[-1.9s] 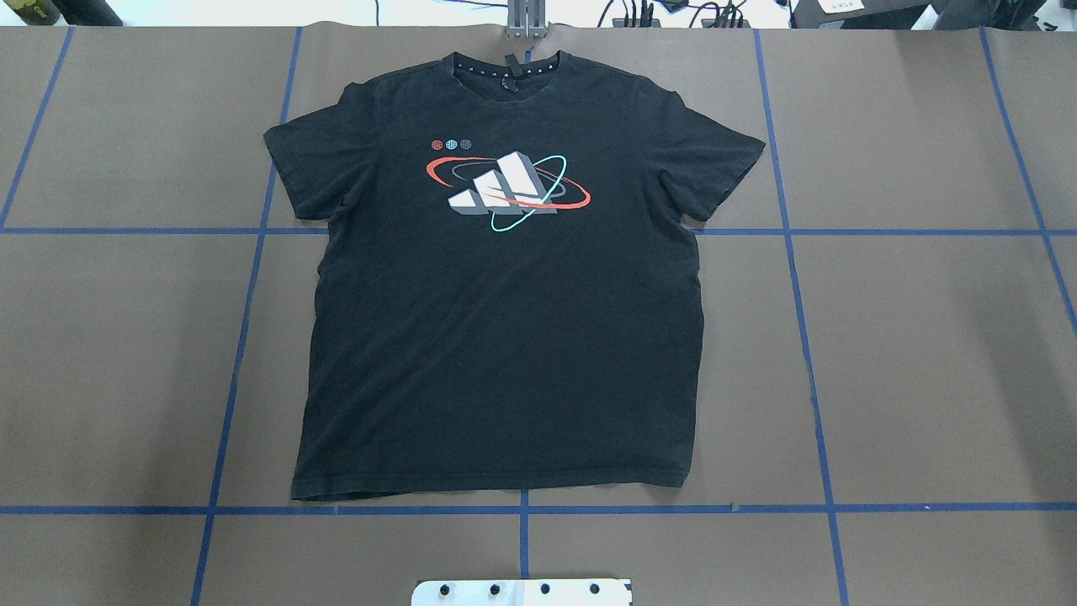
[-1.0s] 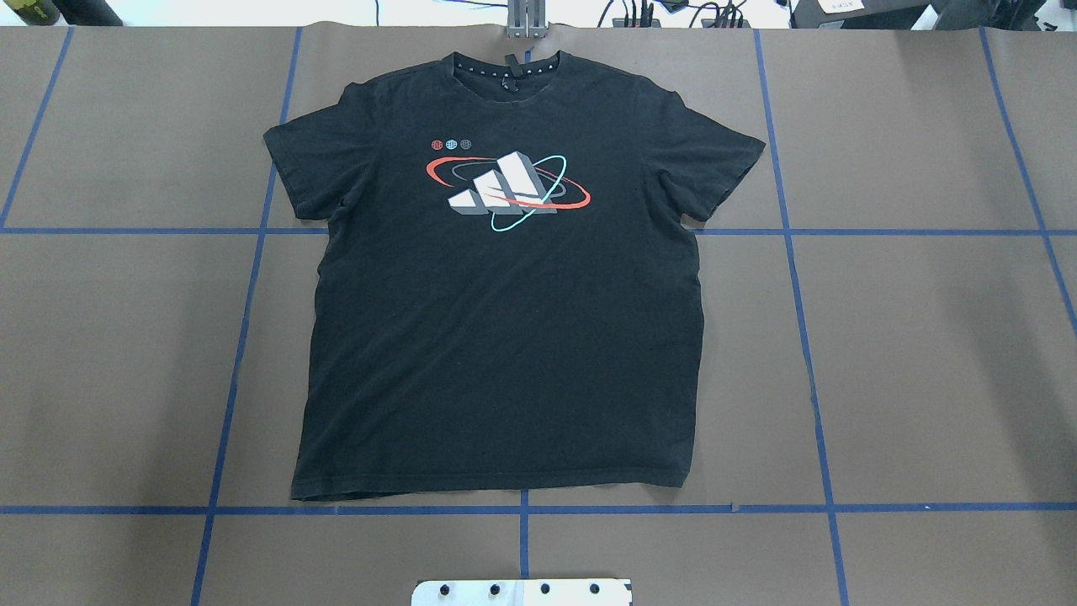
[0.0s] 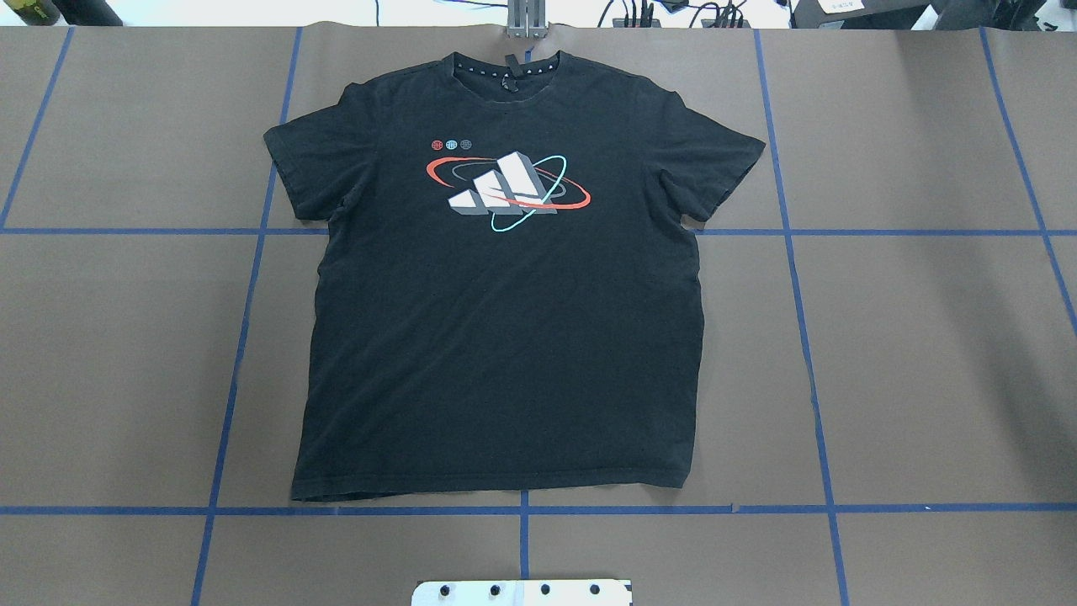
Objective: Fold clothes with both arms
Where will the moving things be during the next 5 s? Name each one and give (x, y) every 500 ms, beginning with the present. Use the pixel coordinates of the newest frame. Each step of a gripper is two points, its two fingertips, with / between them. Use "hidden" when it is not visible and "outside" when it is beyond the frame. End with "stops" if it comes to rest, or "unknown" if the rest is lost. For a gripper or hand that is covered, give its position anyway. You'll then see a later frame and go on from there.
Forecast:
robot's left gripper: outside outside (16, 35)/(64, 73) (19, 40)/(66, 78) (20, 43)/(68, 81) (23, 48)/(70, 86) (22, 52)/(69, 89) stops
robot's right gripper: outside (993, 105)/(1049, 84) (823, 100)/(882, 92) (745, 120)/(796, 119) (728, 135)/(774, 134) (737, 145)/(777, 144) (748, 148)/(762, 148) (747, 143)/(749, 143) (713, 115)/(714, 115) (624, 103)/(624, 103) (587, 113)/(587, 113)

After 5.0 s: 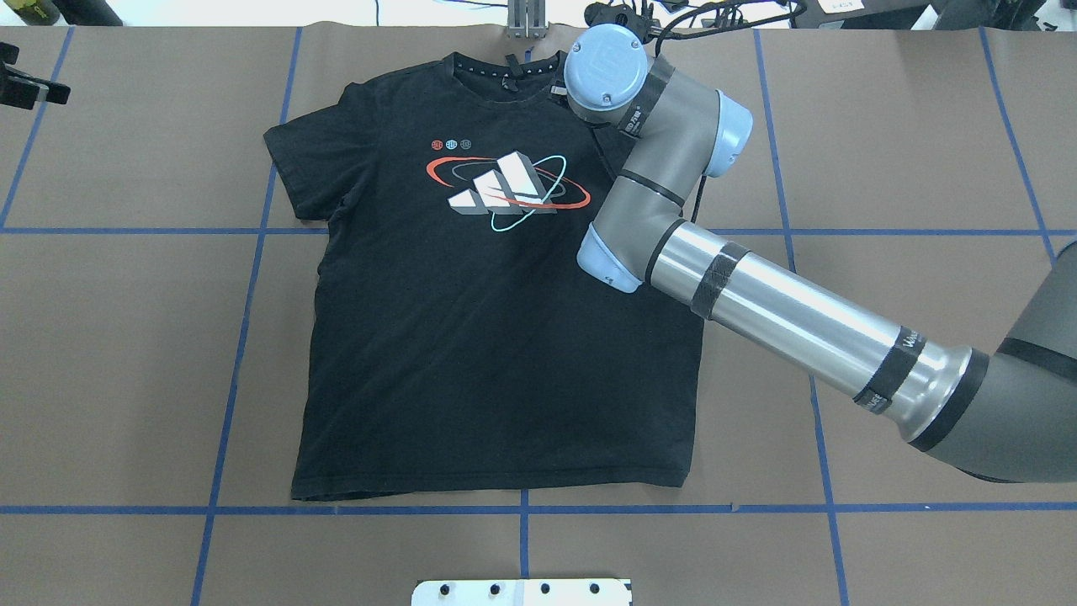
robot's left gripper: (20, 56)/(67, 94) (20, 56)/(67, 94) (27, 46)/(78, 80) (134, 56)/(190, 75) (213, 93)/(268, 96) (236, 111)/(288, 111) (258, 117)/(295, 116) (259, 116)/(296, 118) (254, 121)/(286, 124) (256, 125)/(285, 127) (257, 129)/(284, 131)
robot's right gripper: (589, 112)/(590, 112) (566, 125)/(567, 125) (555, 111)/(591, 119) (636, 100)/(700, 103) (796, 102)/(861, 101) (932, 126)/(992, 120) (951, 135)/(1010, 128) stops

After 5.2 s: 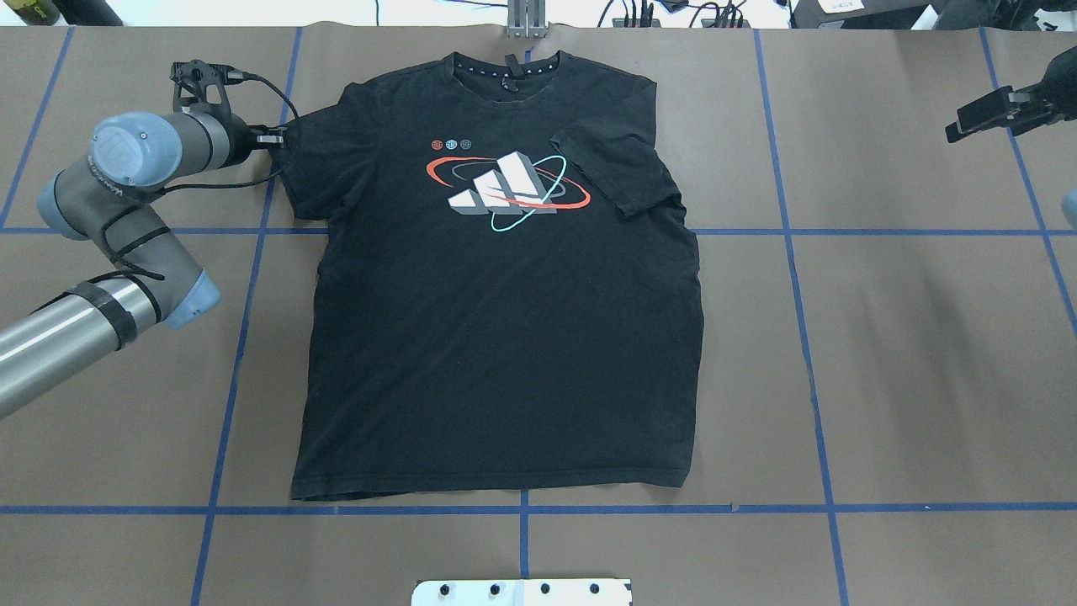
robot's left gripper: (261, 132)/(286, 134) (272, 134)/(279, 135) (280, 129)/(282, 129) (300, 107)/(302, 107) (363, 95)/(365, 95) (415, 123)/(417, 123) (417, 125)/(424, 124) (377, 121)/(436, 123) (307, 178)/(372, 190) (297, 284)/(361, 294) (304, 392)/(368, 399)
robot's right gripper: (949, 135)/(1008, 129) (949, 136)/(1008, 129) (947, 135)/(1006, 128) (945, 132)/(1004, 125) (945, 132)/(1004, 125) (943, 130)/(1002, 124) (937, 128)/(996, 121) (916, 115)/(976, 114) (871, 165)/(935, 172) (819, 296)/(887, 307) (766, 394)/(836, 402)

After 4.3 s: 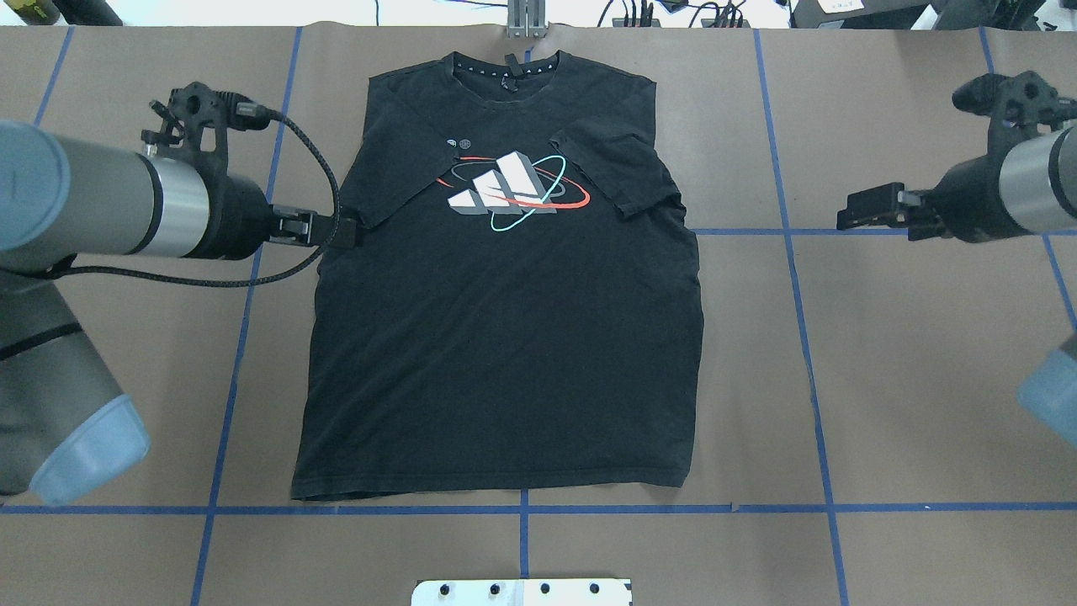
robot's left gripper: (297, 227)/(361, 238) (308, 356)/(373, 363) (298, 418)/(361, 426) (297, 472)/(361, 479) (287, 486)/(348, 491) (291, 488)/(344, 493) (292, 489)/(340, 493) (310, 490)/(328, 492) (321, 490)/(322, 490) stops
robot's right gripper: (839, 228)/(905, 237) (789, 360)/(859, 371) (747, 412)/(816, 418) (743, 411)/(811, 417) (742, 409)/(811, 415) (742, 409)/(810, 415) (742, 409)/(810, 415) (737, 409)/(805, 414) (697, 406)/(763, 414) (651, 446)/(717, 457) (646, 473)/(703, 482)

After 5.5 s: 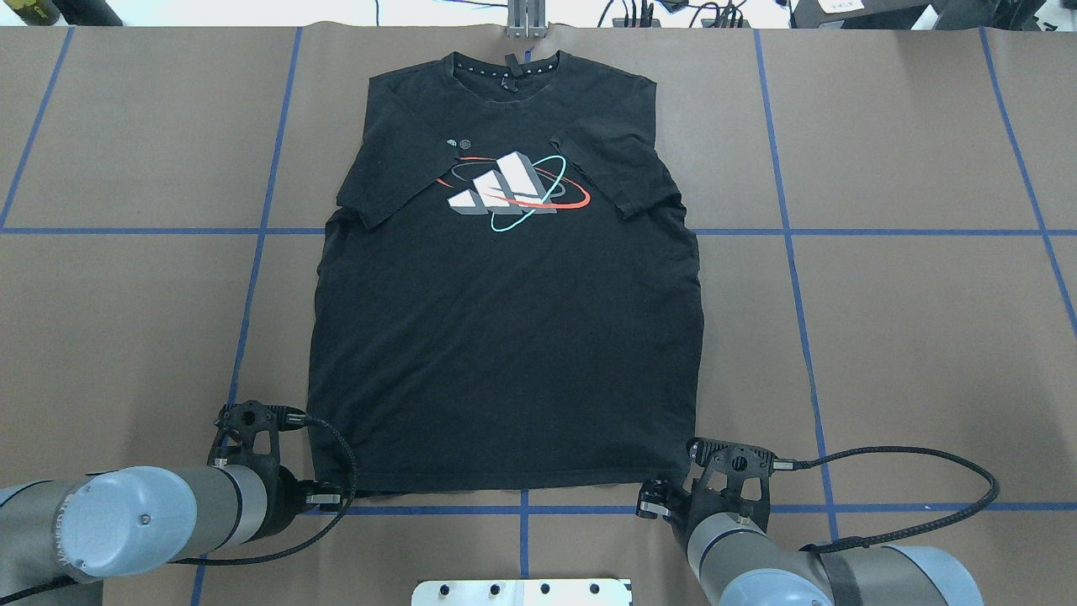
black printed T-shirt: (505, 284) (505, 284) (506, 284) (508, 288) (509, 321) (508, 385) (508, 346) (507, 296) (507, 279) (509, 271) (512, 262)
robot's left gripper: (328, 488)/(329, 488) (329, 489)/(330, 489) (331, 489)/(332, 489) (329, 484)/(330, 484) (301, 495)/(303, 495) (277, 570)/(278, 570) (313, 412)/(314, 413) (311, 229)/(312, 229) (319, 166)/(320, 166) (362, 148)/(363, 148) (364, 138)/(365, 138)
robot's right gripper: (660, 479)/(691, 484) (660, 484)/(685, 488) (670, 470)/(671, 471) (684, 411)/(685, 411) (717, 479)/(718, 479) (734, 561)/(735, 561) (702, 376)/(703, 376) (708, 250)/(708, 251) (701, 180)/(702, 180) (664, 137)/(665, 137) (662, 112)/(662, 112)

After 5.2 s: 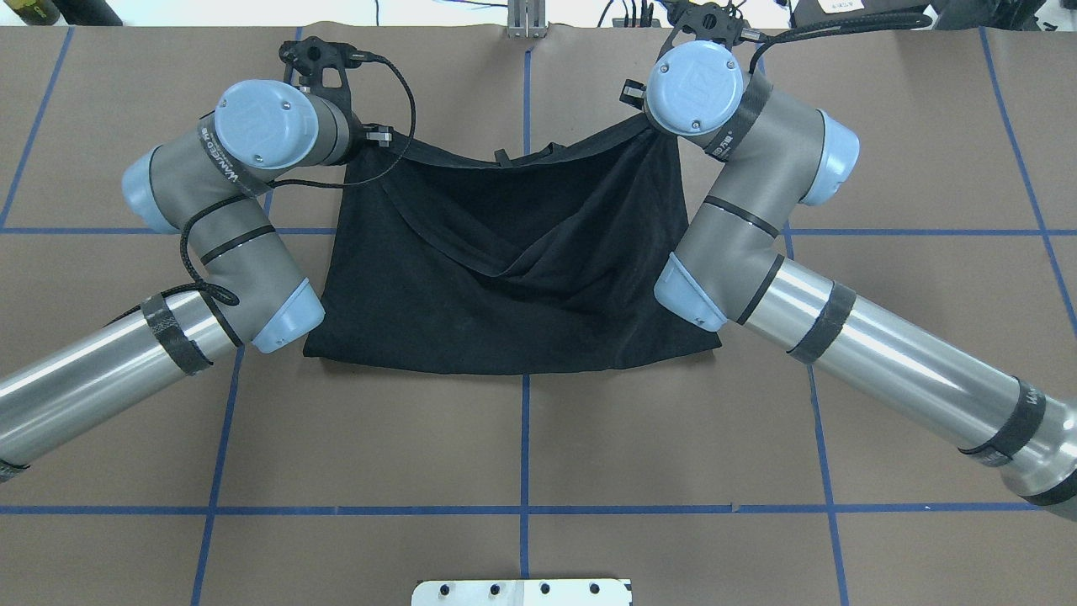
black printed T-shirt: (513, 258) (512, 254) (512, 254) (512, 254) (512, 254) (512, 254) (506, 248) (487, 228) (461, 194) (449, 184) (449, 185)
robot's left gripper: (364, 138)/(365, 138) (351, 116)/(370, 118) (282, 142)/(341, 153) (286, 239)/(341, 251) (306, 315)/(358, 324) (320, 331)/(347, 336) (324, 324)/(326, 324) (287, 202)/(288, 202) (289, 81)/(290, 81) (284, 43)/(308, 52) (231, 60)/(284, 80)
robot's right gripper: (663, 110)/(664, 111) (647, 92)/(668, 97) (639, 93)/(701, 105) (653, 131)/(716, 141) (651, 136)/(714, 145) (650, 136)/(713, 146) (638, 151)/(700, 160) (621, 163)/(684, 171) (608, 170)/(671, 179) (596, 178)/(659, 187) (546, 149)/(606, 166)

